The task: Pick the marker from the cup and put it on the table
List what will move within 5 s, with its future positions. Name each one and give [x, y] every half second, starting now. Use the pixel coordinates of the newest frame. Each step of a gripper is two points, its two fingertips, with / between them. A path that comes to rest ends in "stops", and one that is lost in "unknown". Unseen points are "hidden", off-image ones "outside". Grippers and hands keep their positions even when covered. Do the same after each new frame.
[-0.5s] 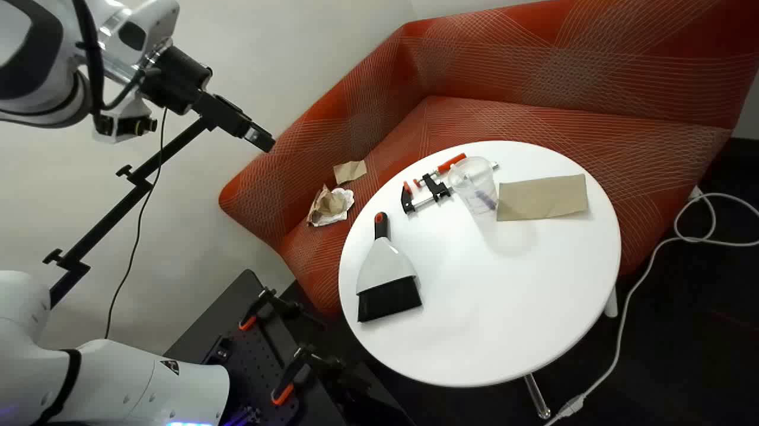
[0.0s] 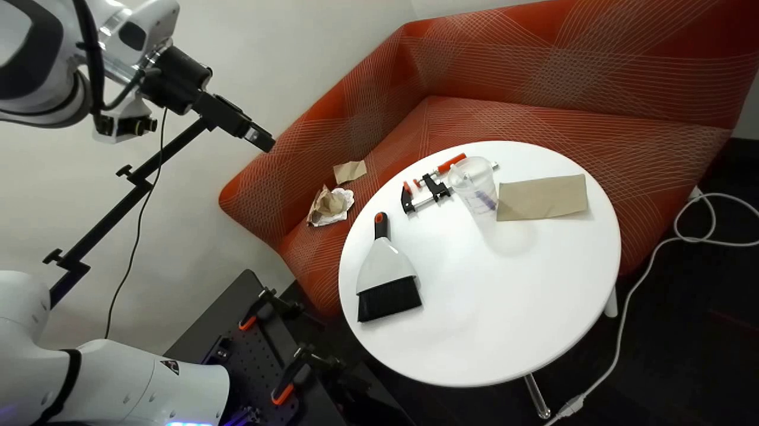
gripper: [273, 145]/[269, 139] [293, 127]/[286, 121] [358, 120]/[348, 105] [409, 135]/[406, 108] [420, 146]/[421, 116] [426, 144]/[433, 110] [434, 160]/[447, 126] [439, 169]/[453, 136] [449, 172]/[458, 151] [460, 178]/[468, 159] [466, 178]/[472, 165]

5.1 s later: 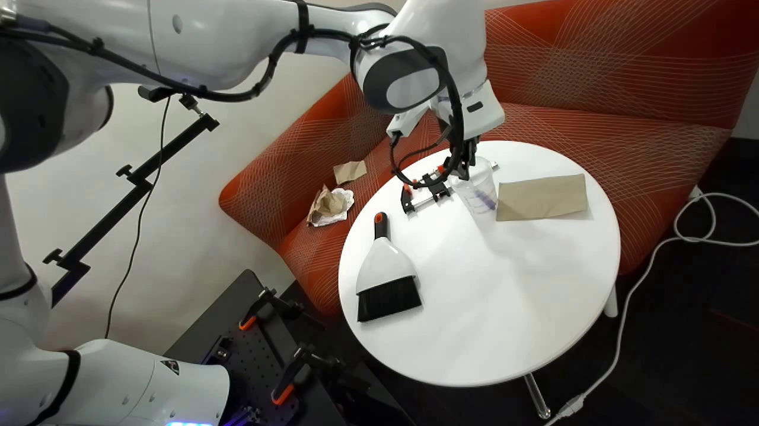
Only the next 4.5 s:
blue and white marker: [478, 193] [478, 193] [478, 193] [477, 174] [469, 153] [452, 144] [454, 182] [472, 231] [470, 254] [467, 255]
gripper: [466, 179]/[472, 165] [466, 183]/[471, 171] [463, 185]/[467, 174] [468, 177]/[470, 173] [453, 142]/[455, 137] [427, 126]/[430, 121] [426, 175]/[429, 170] [449, 224]/[452, 218] [450, 245]/[453, 238] [449, 243]/[459, 214]

